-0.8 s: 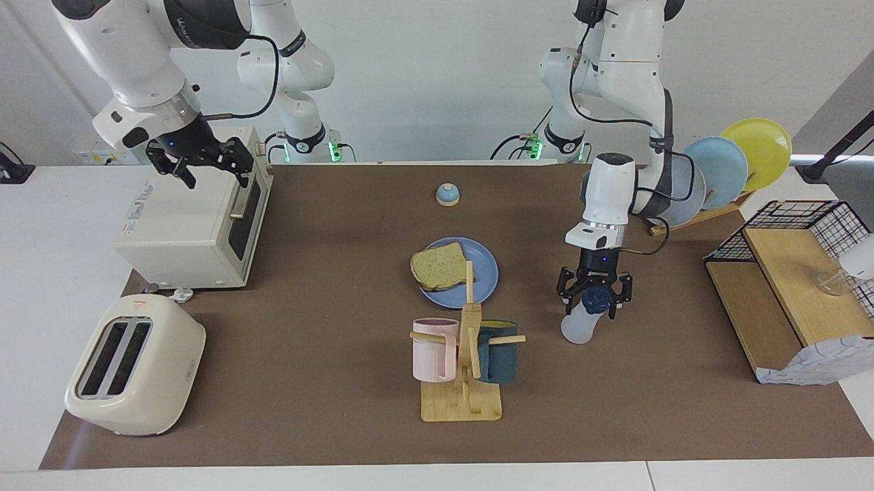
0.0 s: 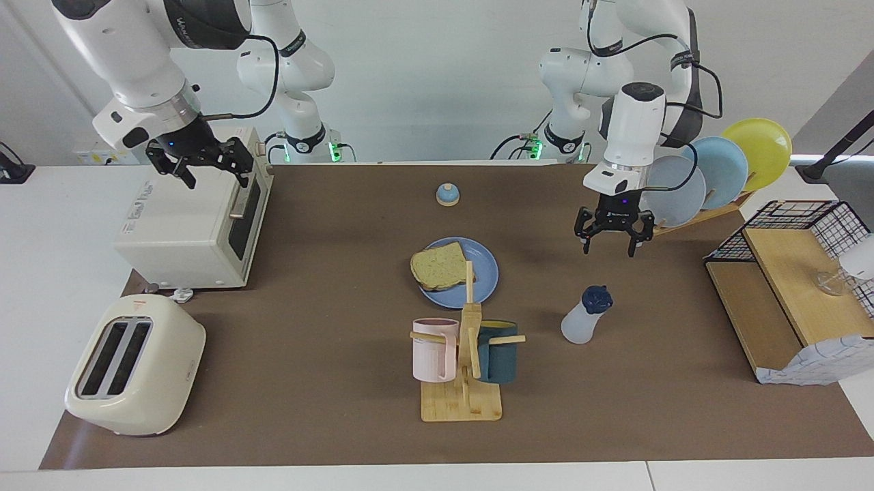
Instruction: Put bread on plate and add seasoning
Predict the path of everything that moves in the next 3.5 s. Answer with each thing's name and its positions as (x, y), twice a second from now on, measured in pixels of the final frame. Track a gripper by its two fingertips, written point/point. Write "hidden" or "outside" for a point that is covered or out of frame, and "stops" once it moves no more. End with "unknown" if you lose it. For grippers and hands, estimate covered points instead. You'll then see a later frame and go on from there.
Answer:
robot's left gripper: (589, 254)/(631, 256) (598, 239)/(642, 240) (614, 230)/(659, 229) (634, 219)/(680, 216) (650, 192)/(695, 189) (645, 176)/(689, 176) stops

